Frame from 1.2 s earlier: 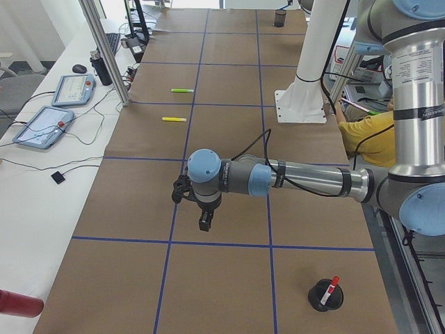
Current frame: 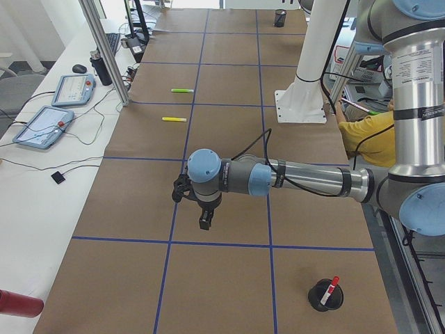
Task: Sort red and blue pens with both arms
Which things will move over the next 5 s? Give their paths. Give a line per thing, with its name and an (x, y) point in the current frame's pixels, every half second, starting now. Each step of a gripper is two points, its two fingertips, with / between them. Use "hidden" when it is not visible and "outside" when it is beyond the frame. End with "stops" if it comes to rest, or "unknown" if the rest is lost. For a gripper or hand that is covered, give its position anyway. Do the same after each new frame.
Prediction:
robot's left gripper: (208, 225)/(215, 202) (209, 226)/(215, 202) (211, 231)/(217, 207) stops
robot's right gripper: (286, 11)/(293, 12) (279, 8)/(287, 9) (264, 5)/(270, 4) (245, 3)/(247, 1) (231, 11)/(231, 8) (220, 18)/(220, 13) (222, 17)/(221, 10) stops

